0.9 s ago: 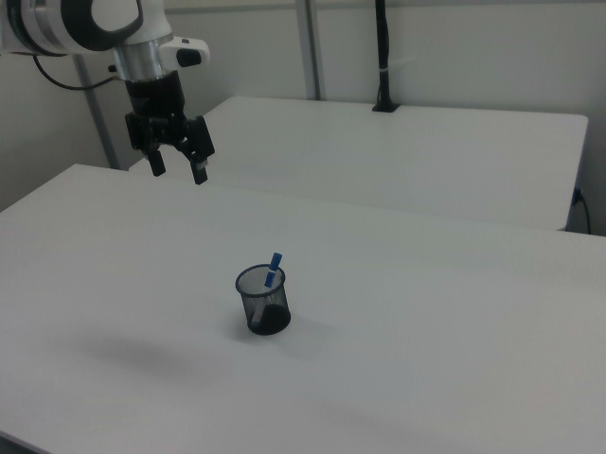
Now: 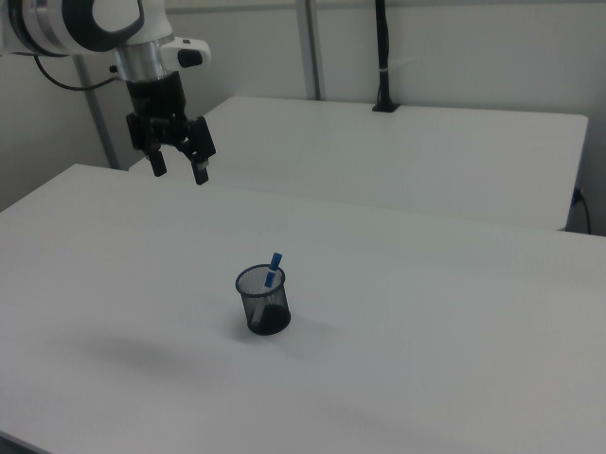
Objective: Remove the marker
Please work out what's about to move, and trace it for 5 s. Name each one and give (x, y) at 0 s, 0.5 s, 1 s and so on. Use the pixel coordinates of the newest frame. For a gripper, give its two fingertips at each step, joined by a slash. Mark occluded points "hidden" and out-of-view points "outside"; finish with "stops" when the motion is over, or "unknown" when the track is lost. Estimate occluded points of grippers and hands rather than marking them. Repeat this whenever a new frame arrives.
blue and white marker: (266, 289) (266, 289) (266, 289) (266, 289) (266, 289) (268, 288) (271, 287) (254, 252) (230, 223) (193, 258) (167, 286)
gripper: (202, 181)/(164, 175) (239, 194)/(199, 187) (281, 233)/(243, 225) (297, 257)/(264, 249) (297, 263)/(270, 257) (287, 267)/(274, 264) (284, 264)/(277, 263) (281, 218)/(274, 217) (239, 188)/(231, 187) (195, 225)/(188, 224) (178, 260)/(169, 259)

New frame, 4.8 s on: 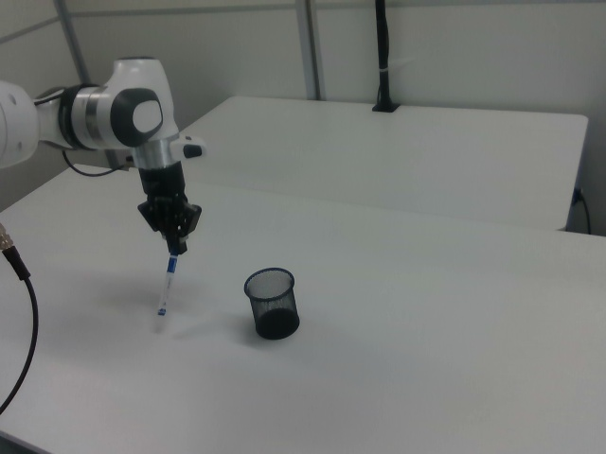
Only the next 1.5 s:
blue and white marker: (169, 280) (165, 298) (162, 306) (162, 306)
gripper: (182, 252)/(174, 251) (186, 265)/(164, 261) (196, 217)/(163, 211) (196, 179)/(163, 170)

